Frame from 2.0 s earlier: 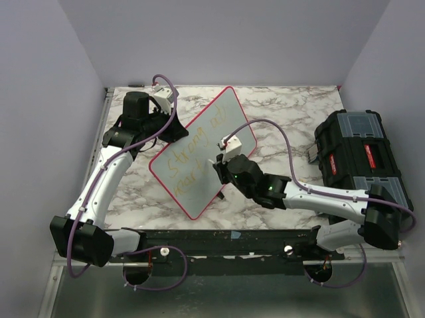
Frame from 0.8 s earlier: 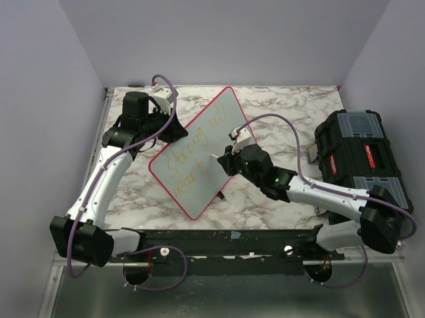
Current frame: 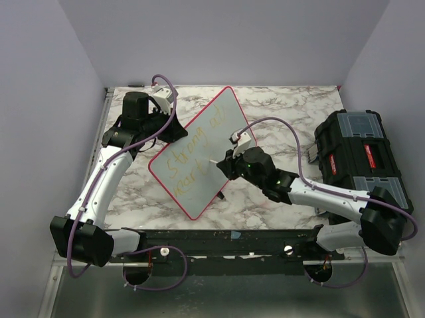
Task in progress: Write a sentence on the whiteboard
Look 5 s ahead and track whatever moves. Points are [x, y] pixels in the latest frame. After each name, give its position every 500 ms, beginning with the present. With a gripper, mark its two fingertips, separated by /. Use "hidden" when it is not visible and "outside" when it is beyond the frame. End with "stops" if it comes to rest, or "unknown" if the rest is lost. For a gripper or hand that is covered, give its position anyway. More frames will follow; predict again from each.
white marker pen: [221, 165] [222, 168] [223, 160] [222, 158] [225, 161] [227, 162] [225, 155] [224, 152] [223, 151] [225, 155] [228, 162]
robot's right gripper: [218, 164]/[219, 163] [220, 166]/[221, 165] [220, 159]/[221, 158] [219, 156]/[220, 156] [222, 164]/[223, 163] [226, 161]/[227, 161] [223, 153]/[224, 152] [223, 150]/[224, 149] [222, 149]/[223, 148] [221, 151]/[222, 150] [226, 163]/[228, 163]

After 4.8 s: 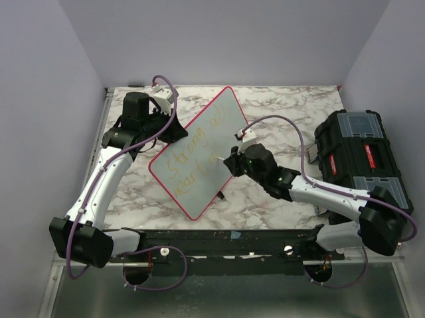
white marker pen: [228, 162] [229, 162] [228, 152] [227, 154] [229, 155] [228, 152] [230, 154] [231, 155] [228, 145] [236, 145] [239, 144]
robot's right gripper: [225, 161]/[226, 160] [228, 160]/[229, 160] [226, 151]/[227, 150] [225, 152]/[226, 152] [227, 156]/[228, 155] [225, 149]/[226, 149] [227, 153]/[228, 153] [229, 154]/[230, 153] [226, 144]/[227, 143] [236, 143]/[237, 143] [239, 142]/[240, 141]

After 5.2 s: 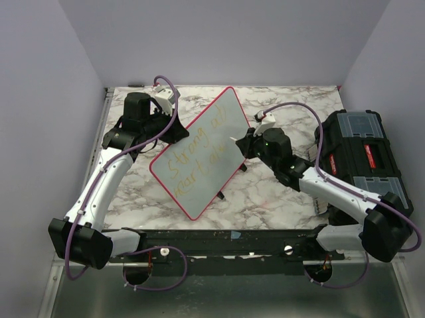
robot's right gripper: [239, 141]/[240, 141] [237, 141]/[238, 141] [235, 143]/[236, 142] [233, 144]/[234, 143] [234, 150]/[235, 150] [235, 145]/[236, 145] [234, 143]/[235, 143] [234, 144]/[235, 143] [239, 147]/[240, 147] [241, 138]/[242, 138] [238, 138]/[239, 138]

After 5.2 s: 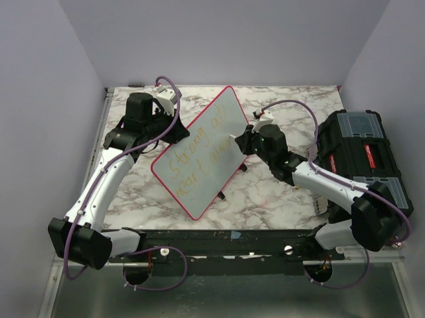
white marker pen: [239, 140] [240, 143] [241, 142] [240, 139] [241, 141] [244, 151] [246, 155] [244, 156] [244, 143] [245, 130] [247, 130]
robot's right gripper: [237, 139]/[238, 139] [238, 144]/[239, 144] [238, 140]/[239, 140] [236, 132]/[238, 132] [239, 142]/[240, 142] [243, 153]/[244, 153] [242, 154]/[244, 154] [241, 155]/[242, 155] [242, 140]/[243, 140] [244, 128]/[245, 128] [246, 128]/[247, 128]

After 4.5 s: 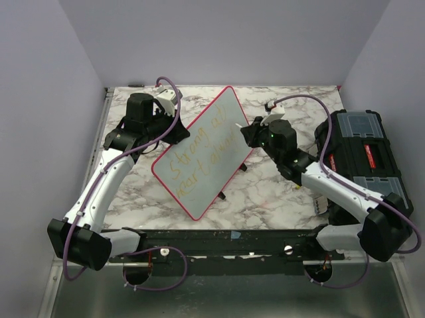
white marker pen: [245, 130] [247, 130] [246, 133] [244, 134] [244, 135] [246, 137] [247, 136] [246, 140] [249, 137] [260, 140] [265, 143]
robot's right gripper: [244, 128]/[245, 128] [246, 128]/[247, 128] [244, 132]/[245, 132] [241, 133]/[242, 133] [241, 135]/[242, 135] [243, 137]/[244, 137] [244, 136]/[245, 136] [243, 140]/[244, 140] [244, 139]/[245, 139] [260, 135]/[261, 135] [263, 141]/[264, 142]

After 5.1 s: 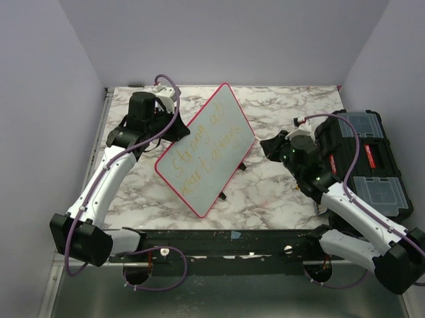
red-framed whiteboard: [207, 151] [207, 153] [206, 156] [205, 158] stops
white marker pen: [265, 143] [266, 146] [266, 146] [266, 146] [265, 146] [265, 146] [266, 144] [272, 134] [278, 124] [293, 110] [301, 103]
robot's left gripper: [188, 131]/[189, 131] [184, 138]/[185, 138] [180, 144]/[181, 144] [175, 149]/[178, 149] [173, 151]/[177, 151] [170, 156]/[179, 156] [164, 157]/[178, 157] [156, 147]/[177, 148] [187, 148]/[206, 157] [238, 154]/[253, 164] [275, 165]/[288, 176]
robot's right gripper: [263, 142]/[264, 142] [264, 144]/[265, 144] [264, 144]/[265, 144] [264, 144]/[265, 144] [264, 145]/[265, 145] [263, 145]/[264, 145] [263, 146]/[265, 146] [265, 148]/[266, 148] [273, 127]/[274, 128] [291, 109]/[292, 109] [301, 101]/[302, 102]

